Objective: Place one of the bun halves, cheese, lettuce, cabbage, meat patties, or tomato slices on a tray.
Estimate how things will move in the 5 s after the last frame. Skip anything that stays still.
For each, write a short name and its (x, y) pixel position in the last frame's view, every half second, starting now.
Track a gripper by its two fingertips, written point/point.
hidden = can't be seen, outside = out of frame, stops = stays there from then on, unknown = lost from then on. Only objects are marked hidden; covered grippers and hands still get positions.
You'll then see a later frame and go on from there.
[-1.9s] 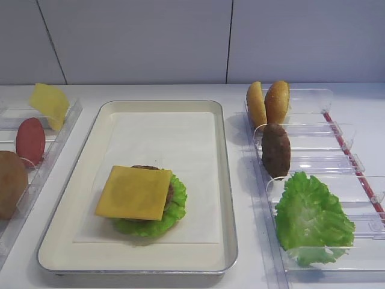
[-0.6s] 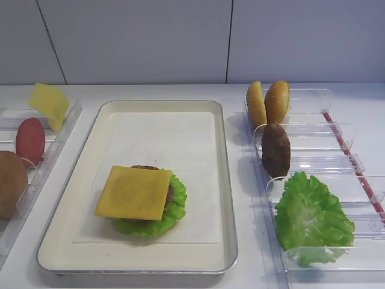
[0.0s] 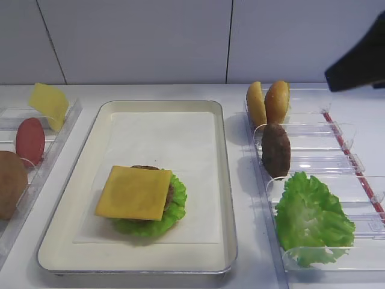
sesame bun half: (256, 106) (256, 106) (256, 106) (256, 106) (256, 106) (257, 107) (255, 95) (265, 101) (280, 111) (284, 112) (223, 114)
robot's right gripper: (334, 72)/(367, 72) (260, 57)/(292, 52) (239, 71)/(269, 72) (239, 88)/(268, 87) (242, 94)/(265, 92) (247, 96)/(260, 95) (246, 89)/(259, 89) (246, 53)/(260, 53) (264, 83)/(280, 83) (272, 89)/(288, 91) (211, 84)/(226, 91)

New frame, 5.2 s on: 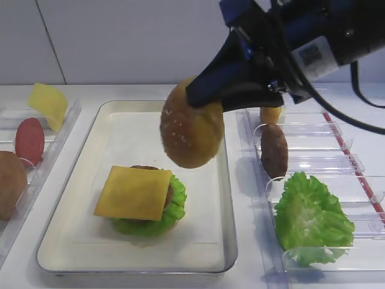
sesame bun half: (192, 122) (145, 132) (139, 145) (133, 159) (127, 172) (128, 172) (130, 176) (131, 177) (130, 181) (142, 182) (144, 185)
robot's right gripper: (189, 92)/(202, 100) (148, 100)/(157, 112) (145, 119)/(154, 130) (134, 135)/(142, 146) (133, 145)/(141, 156) (133, 145)/(141, 156) (134, 150)/(143, 160) (136, 154)/(144, 164) (136, 154)/(145, 166) (148, 134)/(166, 159) (151, 139)/(172, 160)

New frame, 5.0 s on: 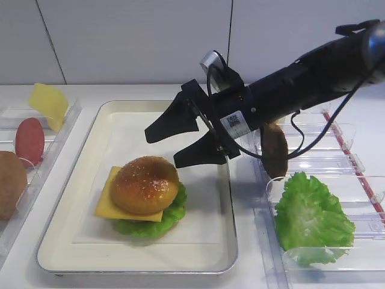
sesame bun half: (144, 185) (144, 185) (144, 185) (144, 185) (144, 185) (141, 186) (135, 189) stops
robot's right gripper: (151, 139)/(172, 160) (155, 140)/(178, 159) (146, 133)/(170, 154) (145, 130)/(168, 152) (147, 135)/(170, 155) (142, 150)/(166, 167) (149, 133)/(173, 151) (191, 80)/(221, 84) (284, 19)/(323, 11) outside outside

